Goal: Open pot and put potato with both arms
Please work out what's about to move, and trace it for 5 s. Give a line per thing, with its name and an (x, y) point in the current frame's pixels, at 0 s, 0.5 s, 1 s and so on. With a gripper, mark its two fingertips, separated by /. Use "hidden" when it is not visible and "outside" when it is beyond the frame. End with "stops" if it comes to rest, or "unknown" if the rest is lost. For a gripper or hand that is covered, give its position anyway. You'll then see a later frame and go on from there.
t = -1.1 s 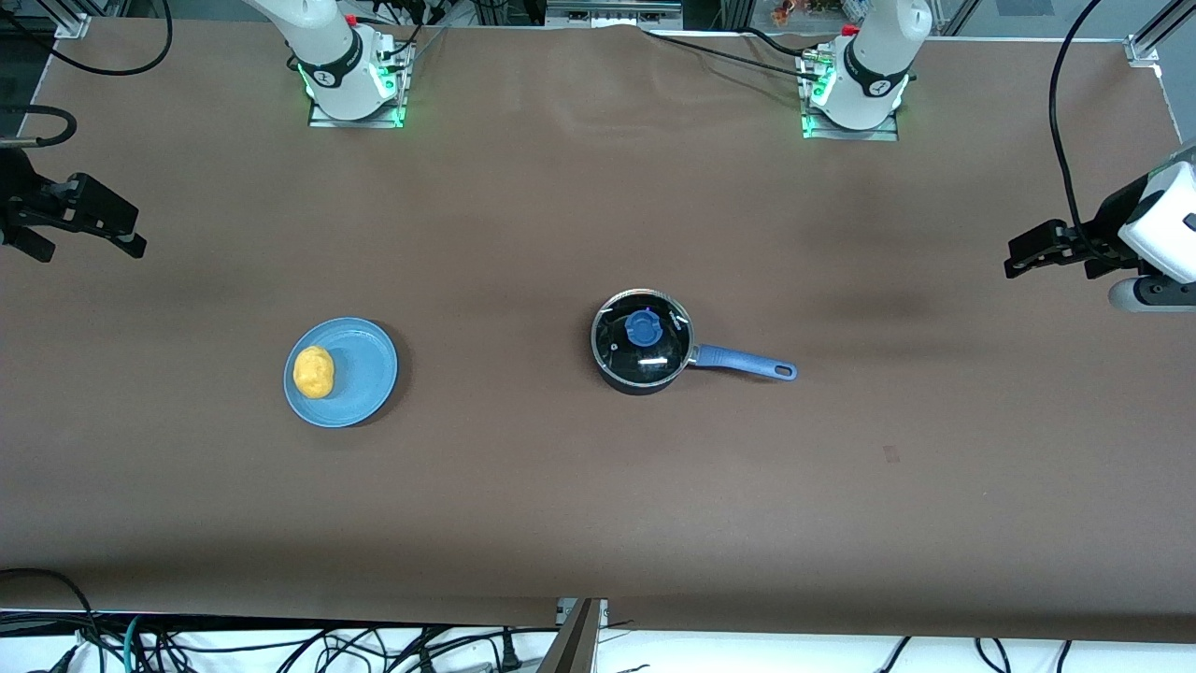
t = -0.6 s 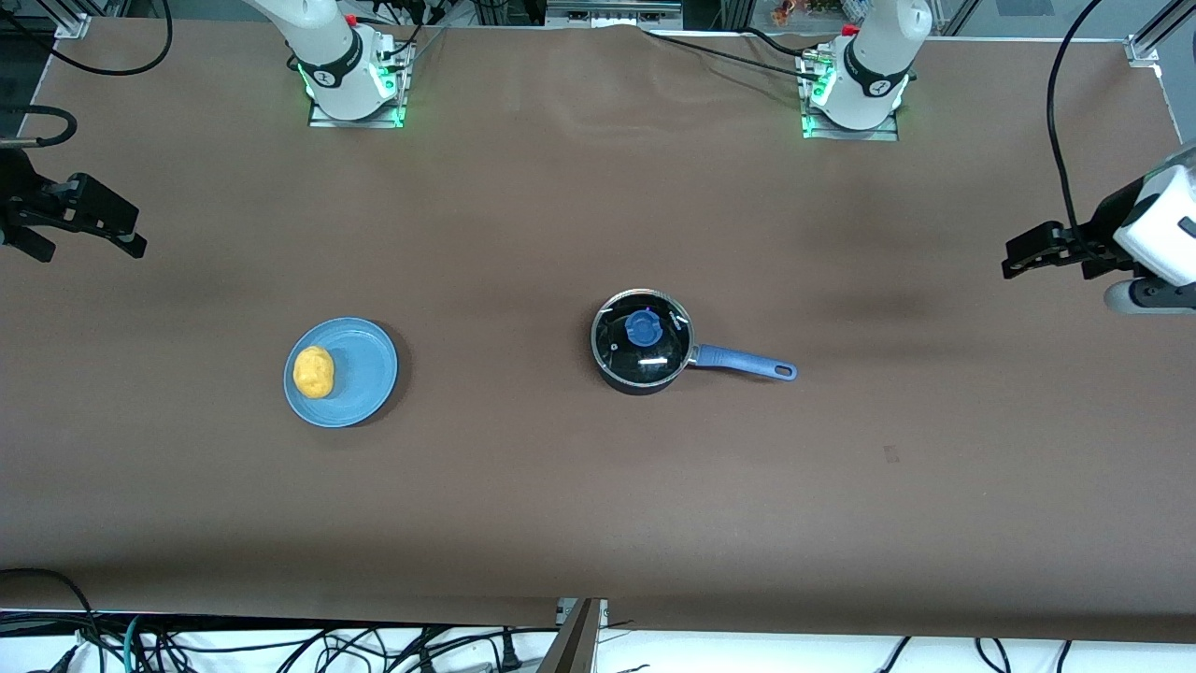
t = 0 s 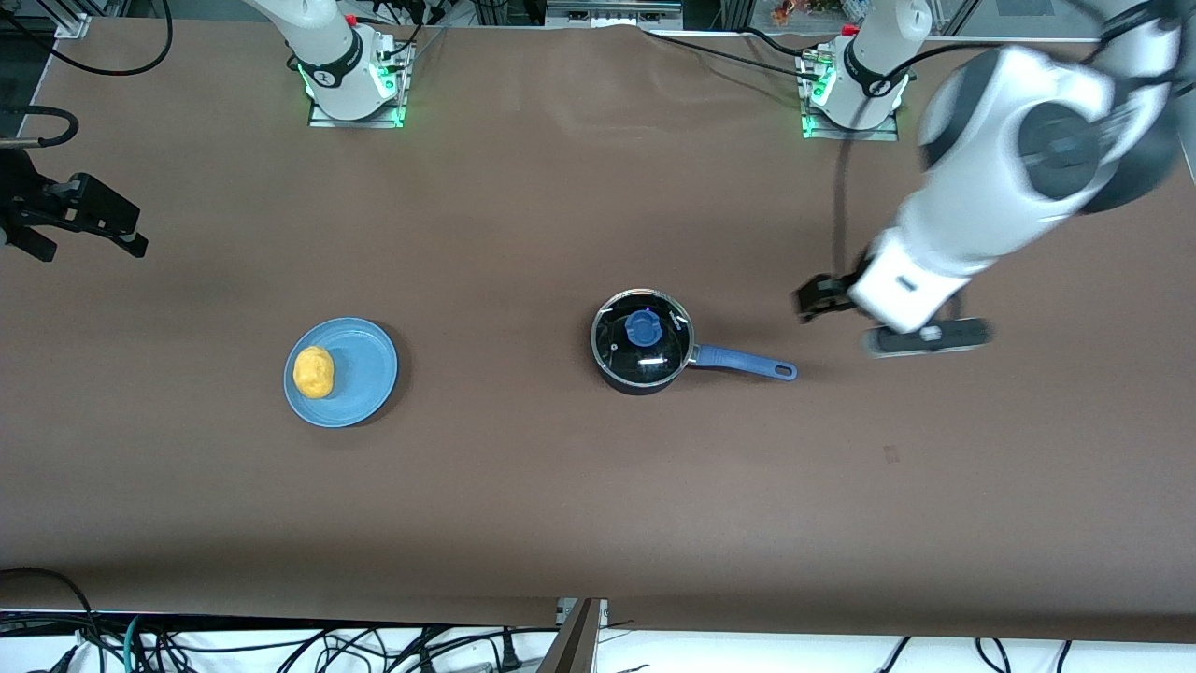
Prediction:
glass lid with blue knob: (641, 336) (641, 336) (641, 336) (641, 336) (641, 336) (641, 336) (641, 336) (641, 336) (639, 338) (673, 353) (789, 372)
robot's left gripper: (807, 315)/(871, 310) (683, 343)/(740, 333) (640, 342)/(694, 334) (624, 335)/(677, 327) (620, 333)/(673, 327) (619, 332)/(670, 327) (623, 332)/(666, 329) (626, 333)/(660, 330) (625, 333)/(660, 330) (643, 335)/(680, 332) (807, 384)/(848, 385)
robot's right gripper: (56, 254)/(140, 250) (57, 254)/(141, 251) (57, 254)/(141, 251) (57, 254)/(141, 251) (58, 254)/(142, 250) (58, 254)/(142, 250) (59, 252)/(143, 249) (78, 261)/(159, 257) (235, 356)/(301, 347) (259, 395)/(317, 384) (287, 386)/(337, 378)

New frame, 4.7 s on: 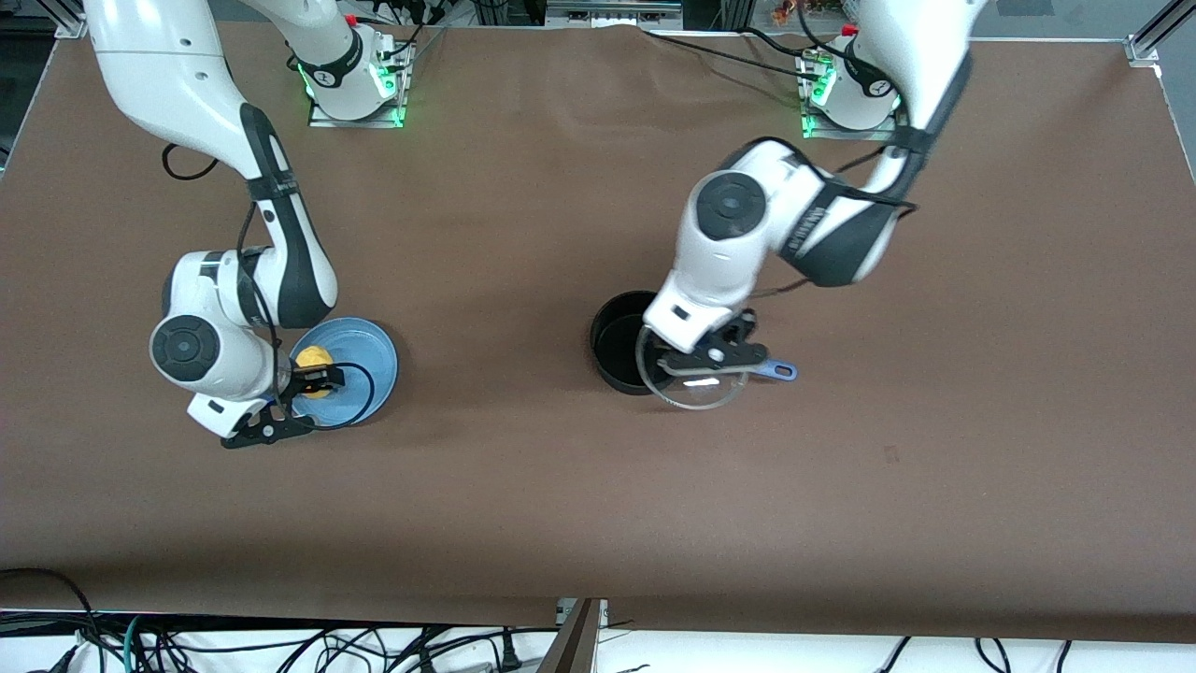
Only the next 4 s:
glass lid with blue knob: (693, 361) (842, 378) (988, 394) (964, 389) stops
yellow potato: (314, 372) (322, 372) (333, 372) (495, 359) (634, 354) (638, 349) (626, 336) (626, 329) (626, 325)
robot's left gripper: (675, 349)/(713, 347) (901, 394)/(942, 396) (982, 393)/(1018, 391) (960, 387)/(992, 384) (989, 380)/(1042, 375) (1037, 327)/(1103, 319) (1029, 287)/(1101, 282) stops
robot's right gripper: (276, 397)/(330, 387) (294, 382)/(337, 376) (316, 384)/(349, 379) (475, 367)/(510, 372) (643, 360)/(673, 369) (641, 356)/(687, 369) (529, 390)/(582, 401) (312, 376)/(373, 376) (155, 263)/(224, 262)

